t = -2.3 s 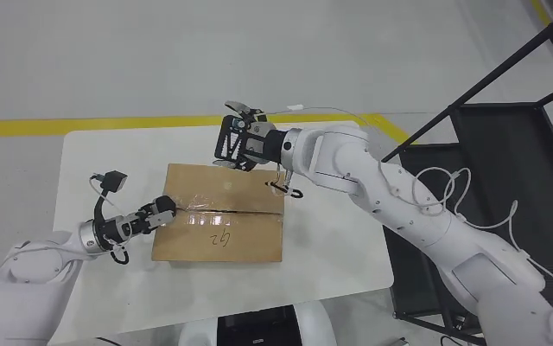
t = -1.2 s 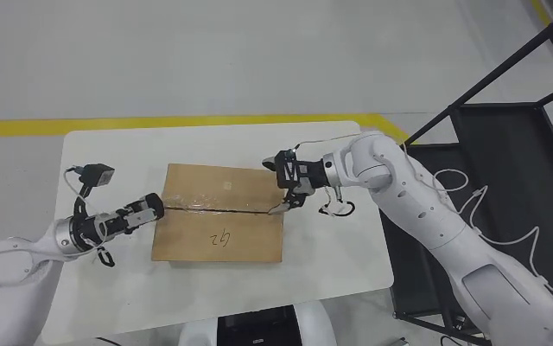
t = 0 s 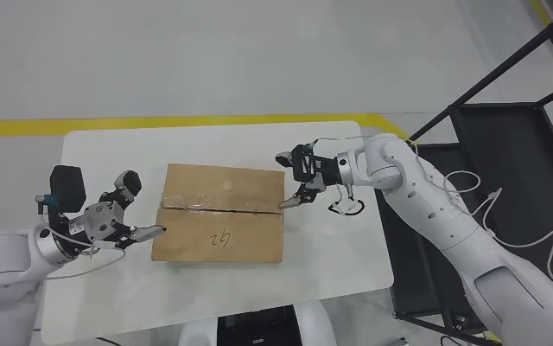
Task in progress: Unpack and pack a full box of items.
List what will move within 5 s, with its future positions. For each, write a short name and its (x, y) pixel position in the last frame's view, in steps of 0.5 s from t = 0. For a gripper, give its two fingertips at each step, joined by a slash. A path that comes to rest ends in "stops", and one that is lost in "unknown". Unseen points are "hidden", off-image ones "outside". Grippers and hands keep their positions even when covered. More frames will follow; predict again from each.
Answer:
robot's left gripper: (143, 176)/(164, 233) (139, 158)/(167, 218) (143, 153)/(165, 217) (151, 182)/(161, 237) (150, 182)/(162, 237) (175, 175)/(177, 239) (174, 182)/(163, 240) (178, 170)/(169, 234) (178, 170)/(170, 233) (181, 175)/(169, 234) (189, 184)/(178, 228)

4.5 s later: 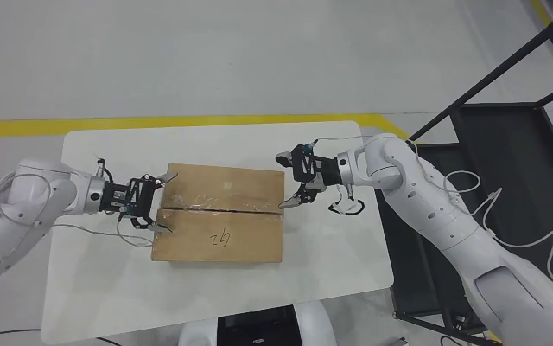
robot's left gripper: (181, 175)/(169, 234) (189, 184)/(178, 228) (193, 208)/(193, 209) (207, 227)/(207, 228) (204, 228)/(204, 230) (204, 229)/(204, 229) (204, 228)/(204, 229) (189, 238)/(189, 238) (187, 235)/(187, 235) (186, 233)/(186, 234) (190, 230)/(190, 231)

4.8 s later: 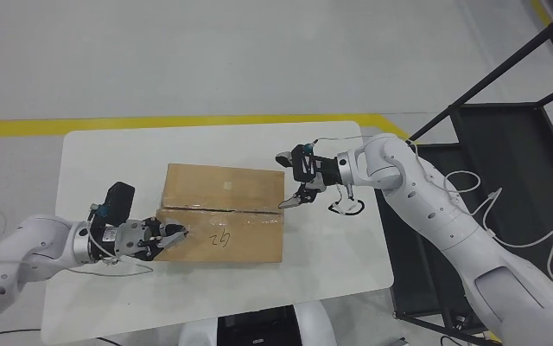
brown cardboard box: (221, 214) (215, 215) (208, 216) (203, 217) (200, 217) (200, 217) (200, 217) (200, 217) (200, 217) (200, 217) (204, 217)
robot's left gripper: (188, 234)/(188, 235) (181, 221)/(181, 221) (159, 222)/(159, 222) (151, 214)/(151, 215) (145, 207)/(147, 221) (137, 184)/(131, 211) (191, 223)/(181, 271) (210, 213)/(204, 258) (196, 206)/(191, 257) (131, 192)/(138, 240) (135, 217)/(142, 256)
robot's right gripper: (281, 211)/(278, 158) (281, 211)/(278, 158) (281, 211)/(278, 158) (281, 211)/(278, 158) (281, 211)/(278, 158) (281, 211)/(278, 158) (281, 211)/(278, 158) (270, 226)/(263, 170) (270, 220)/(252, 187) stops

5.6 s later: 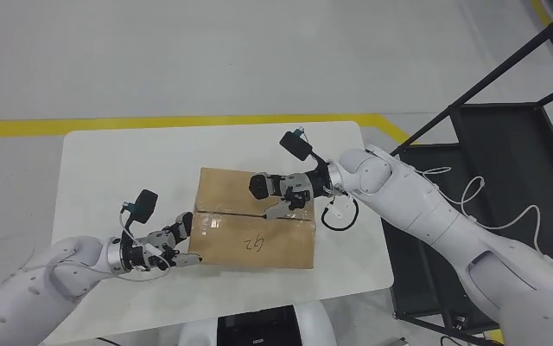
robot's left gripper: (199, 220)/(199, 262) (163, 178)/(170, 225) (149, 181)/(166, 237) (158, 185)/(173, 240) (133, 153)/(166, 172) (132, 153)/(167, 167) (134, 153)/(169, 168) (138, 151)/(175, 168) (135, 146)/(178, 161) (132, 148)/(175, 164) (128, 150)/(172, 166)
robot's right gripper: (268, 219)/(251, 187) (268, 219)/(251, 187) (268, 219)/(251, 187) (268, 219)/(251, 187) (268, 219)/(251, 187) (265, 206)/(248, 188) (257, 214)/(258, 212) (261, 213)/(258, 216) (287, 219)/(283, 225) (296, 215)/(288, 220) (283, 217)/(278, 222)

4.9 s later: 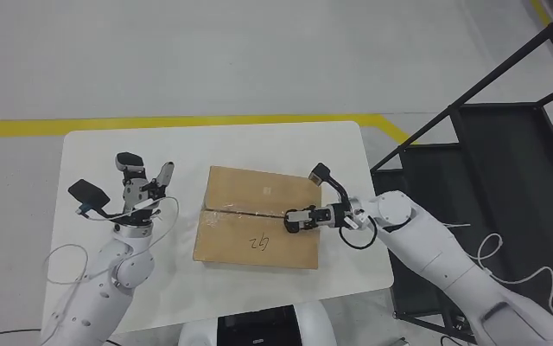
brown cardboard box: (260, 219) (260, 219) (258, 219) (251, 218) (245, 218) stops
robot's left gripper: (130, 149)/(173, 166) (120, 153)/(164, 168) (108, 155)/(152, 169) (96, 158)/(141, 171) (98, 159)/(142, 172) (98, 157)/(142, 170) (98, 159)/(142, 173) (98, 164)/(141, 176) (79, 168)/(125, 173) (102, 157)/(150, 162) (104, 148)/(117, 152)
robot's right gripper: (289, 217)/(285, 223) (255, 206)/(253, 214) (229, 206)/(229, 212) (206, 206)/(209, 213) (194, 202)/(199, 209) (214, 190)/(214, 197) (267, 208)/(258, 212) (302, 212)/(293, 223) (314, 188)/(292, 191) (333, 166)/(304, 163) (362, 147)/(324, 141)

